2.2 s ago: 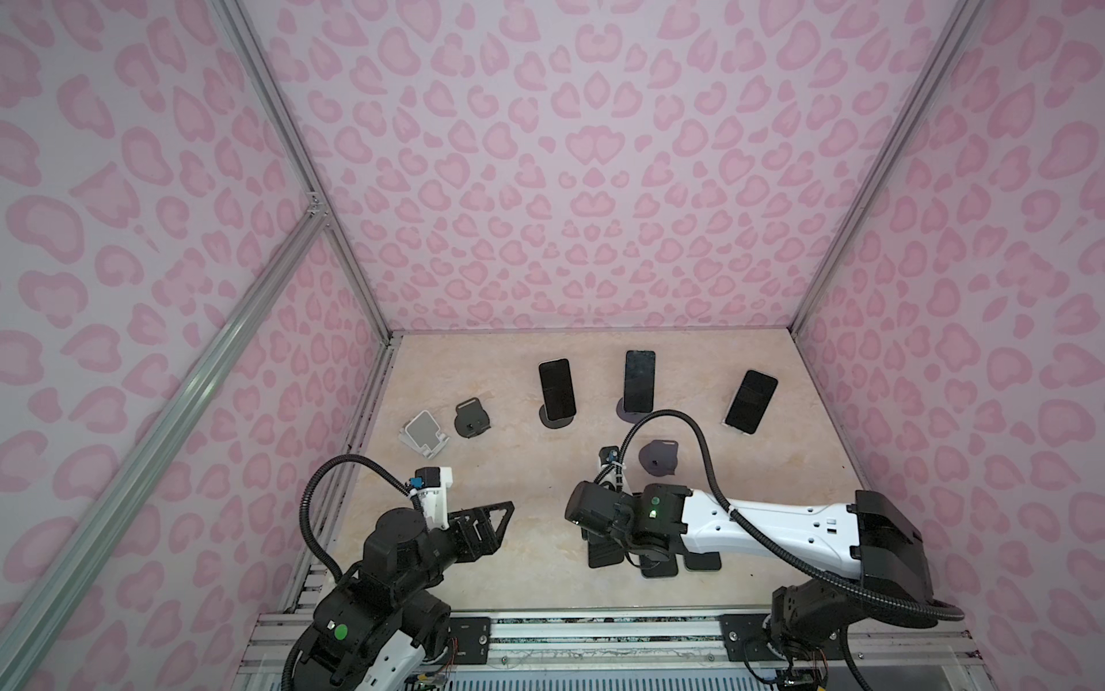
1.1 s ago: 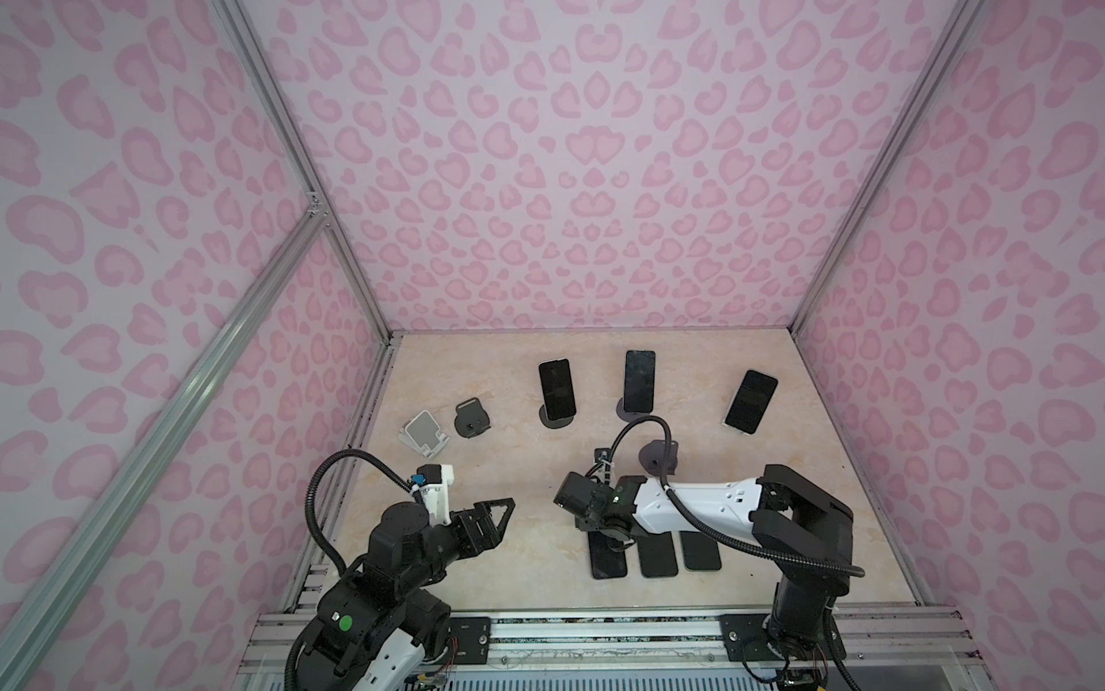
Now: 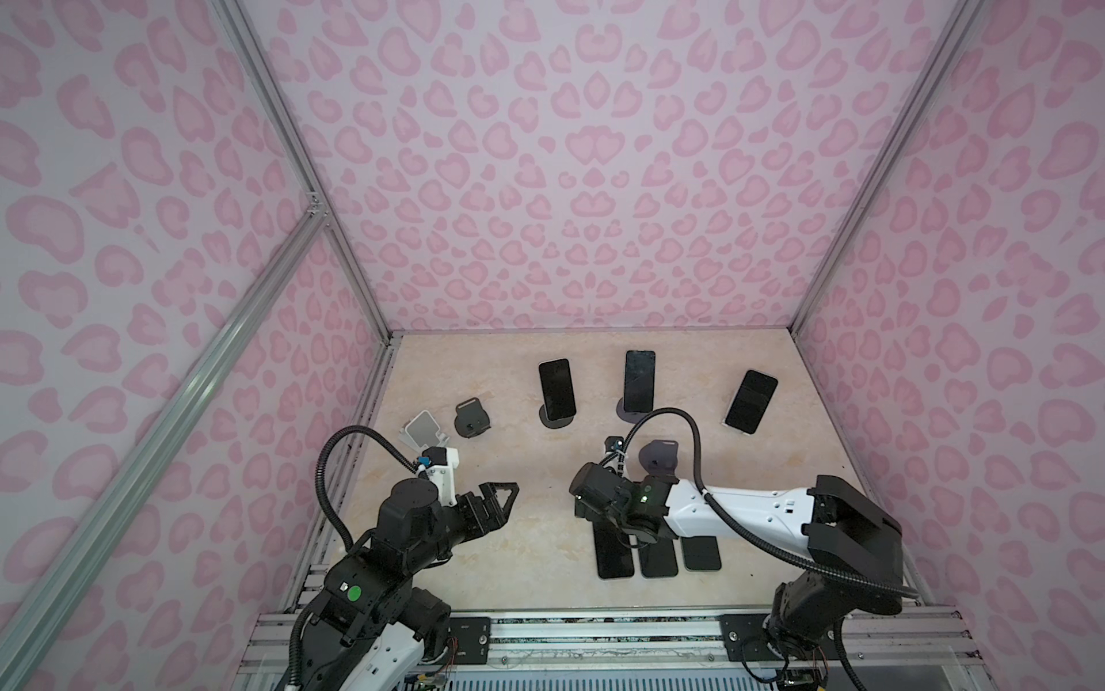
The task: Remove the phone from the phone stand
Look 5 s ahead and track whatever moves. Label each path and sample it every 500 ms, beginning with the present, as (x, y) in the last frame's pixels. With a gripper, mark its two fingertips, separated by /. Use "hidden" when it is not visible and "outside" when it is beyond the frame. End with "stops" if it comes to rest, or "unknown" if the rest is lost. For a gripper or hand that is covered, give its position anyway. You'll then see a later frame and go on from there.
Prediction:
purple-grey phone stand: (658, 458) (658, 458) (658, 458) hidden hidden hidden hidden hidden (502, 468) (485, 461) (477, 457)
robot's left gripper: (484, 499)/(517, 487) (504, 467)/(540, 455) (586, 428)/(633, 426) (632, 435)/(680, 433) (645, 446)/(690, 444) (643, 445)/(681, 446) (647, 443)/(674, 445) (619, 445)/(647, 448) (489, 449)/(516, 440) (443, 459)/(466, 443) (437, 459)/(458, 442)
robot's right gripper: (580, 492)/(621, 493) (621, 480)/(660, 477) (677, 453)/(716, 463) (719, 439)/(756, 458) (736, 446)/(771, 470) (739, 448)/(772, 471) (746, 449)/(776, 471) (737, 452)/(765, 472) (702, 458)/(733, 469) (697, 454)/(728, 464) (696, 452)/(728, 461)

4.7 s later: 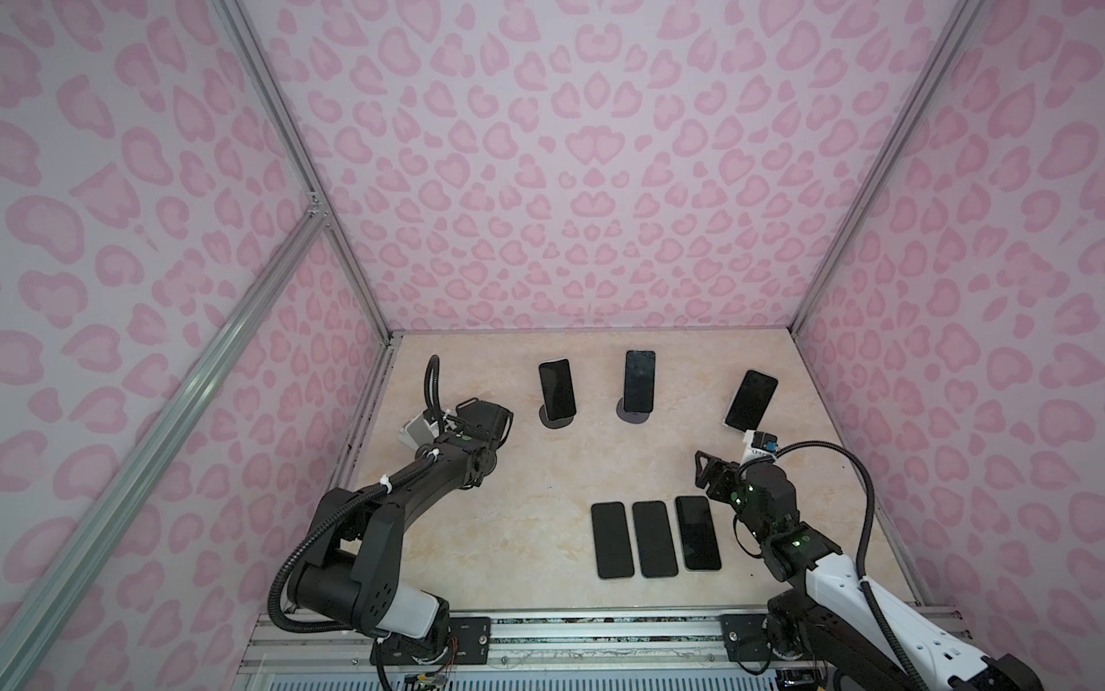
purple-grey phone stand: (480, 460) (475, 456) hidden hidden (452, 460) stops
robot's left gripper: (441, 463)/(463, 446) (436, 461)/(462, 441) (426, 451)/(465, 424) (428, 424)/(472, 400) (475, 388)/(517, 377) (503, 407)/(541, 398) stops
robot's right gripper: (697, 454)/(729, 464) (696, 451)/(729, 460) (695, 452)/(729, 462) (694, 455)/(728, 465) (696, 456)/(729, 466) (696, 435)/(737, 444) (685, 429)/(722, 436) (673, 402)/(716, 408) (637, 355)/(681, 358) (622, 344)/(663, 347) (621, 352)/(659, 355)

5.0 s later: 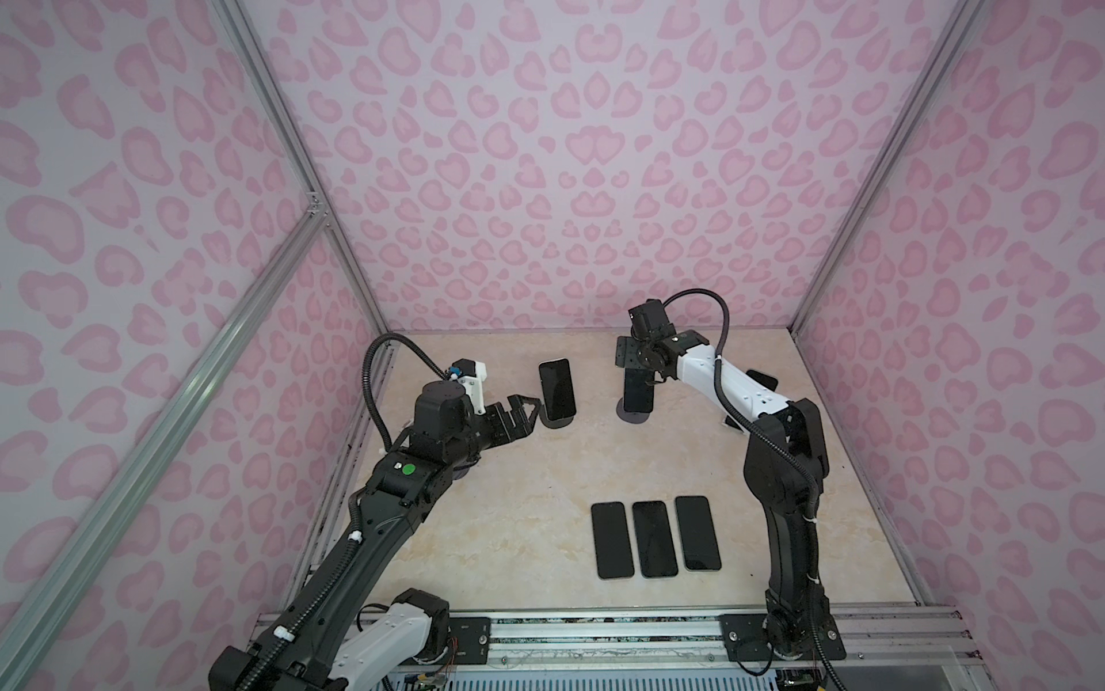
black smartphone: (639, 382) (639, 382) (641, 378) (639, 375) (637, 371) (633, 381) (607, 421) (567, 485) (561, 521) (566, 536) (566, 542)
robot's left gripper: (503, 414)/(540, 403) (503, 414)/(539, 403) (502, 414)/(538, 402) (502, 414)/(538, 402) (500, 414)/(536, 401) (476, 413)/(516, 398) (450, 412)/(492, 393) stops
robot's right gripper: (621, 352)/(659, 355) (624, 353)/(655, 355) (625, 350)/(654, 352) (624, 350)/(654, 350) (622, 347)/(652, 346) (622, 358)/(655, 355) (591, 396)/(626, 391) (549, 463)/(585, 456) (541, 500)/(575, 494) stops

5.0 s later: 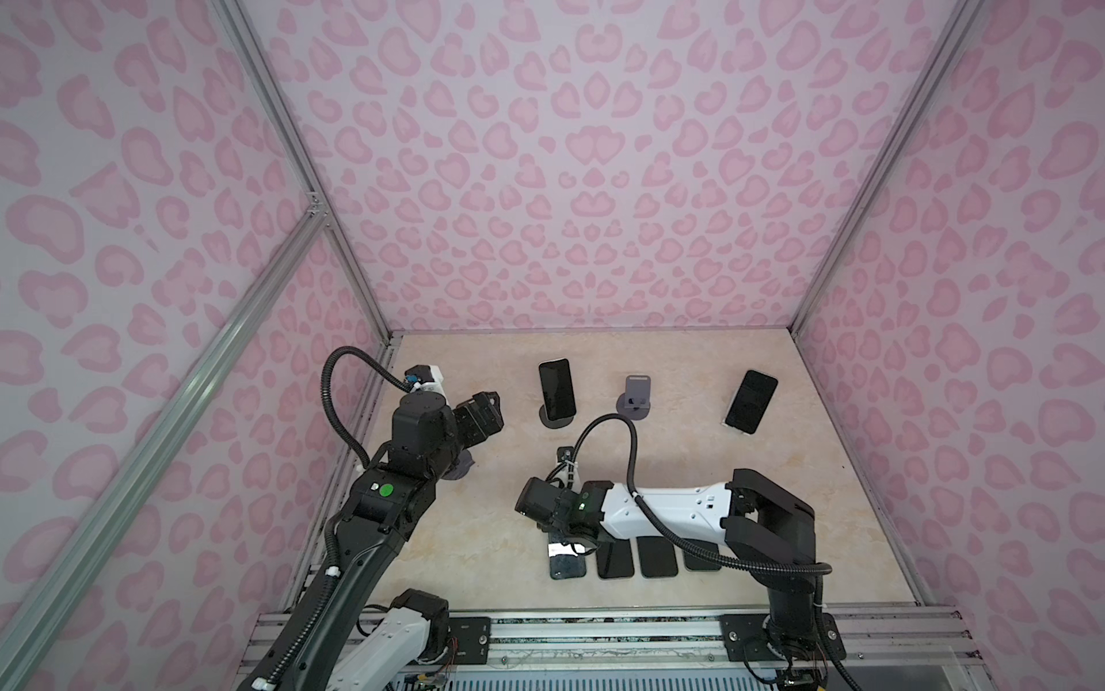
robot's left gripper: (455, 414)/(497, 395) (457, 414)/(498, 396) (459, 415)/(500, 397) (461, 416)/(503, 397) (462, 416)/(504, 398) (461, 416)/(503, 397) (458, 414)/(499, 396) (453, 415)/(495, 397) (467, 399)/(510, 382) (505, 382)/(553, 374) (529, 369)/(575, 364)
robot's right gripper: (545, 504)/(577, 501) (546, 507)/(578, 506) (547, 510)/(580, 509) (552, 506)/(584, 505) (551, 505)/(585, 504) (542, 502)/(582, 500) (555, 475)/(599, 465) (647, 428)/(692, 423) (674, 436)/(713, 435) (687, 440)/(726, 446) (688, 441)/(729, 448)

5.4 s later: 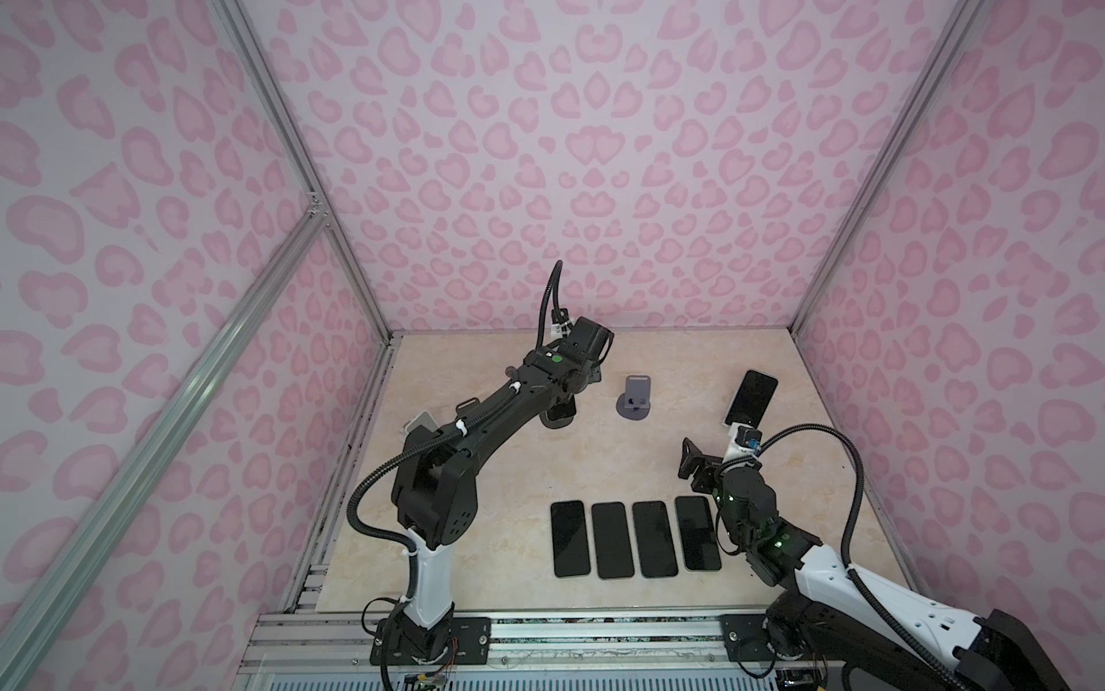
black smartphone: (558, 389) (558, 389) (558, 389) (558, 389) (558, 389) (557, 386) (555, 381) (549, 389) (546, 392) (542, 392) (517, 436)
robot's left gripper: (541, 365)/(584, 360) (536, 361)/(577, 357) (535, 361)/(576, 356) (535, 363)/(573, 360) (539, 365)/(570, 362) (539, 365)/(570, 362) (538, 368)/(569, 366) (533, 370)/(565, 369) (529, 372)/(562, 372) (522, 371)/(557, 371) (493, 417)/(529, 416)

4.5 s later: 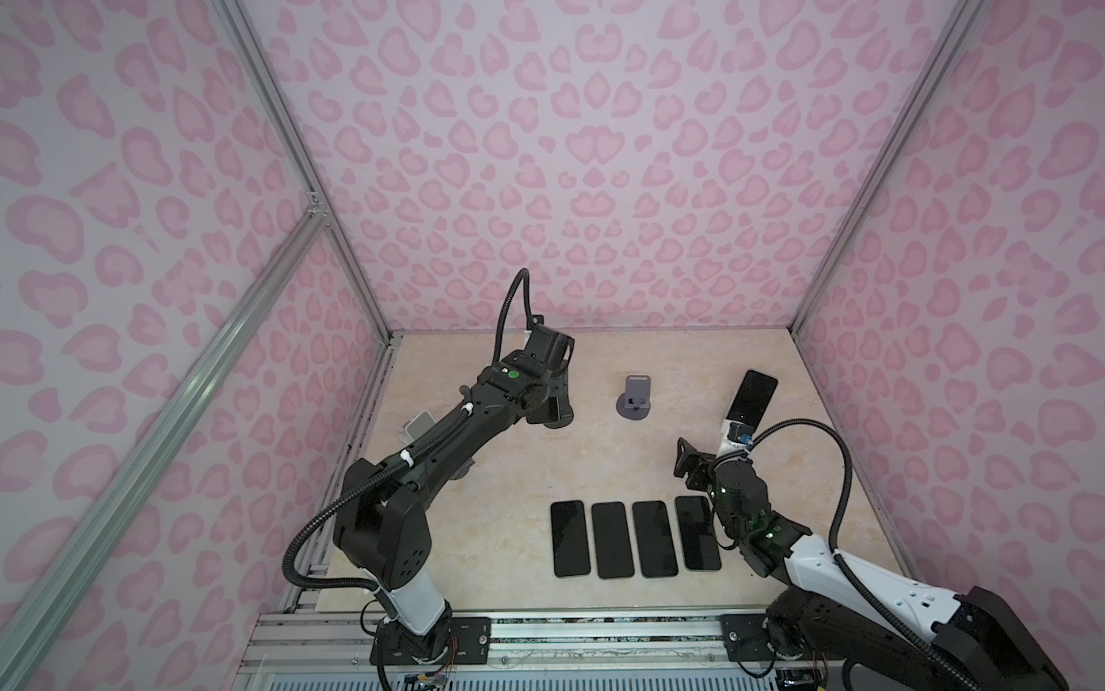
black smartphone: (542, 392) (517, 436) (497, 478) (496, 506) (506, 522) (513, 535) (518, 543) (520, 546) (521, 544) stops
robot's left gripper: (522, 371)/(557, 371) (493, 417)/(529, 416) (472, 456)/(509, 455) (475, 486)/(512, 485) (490, 498)/(526, 499) (500, 499)/(534, 500) (504, 512)/(538, 512) stops

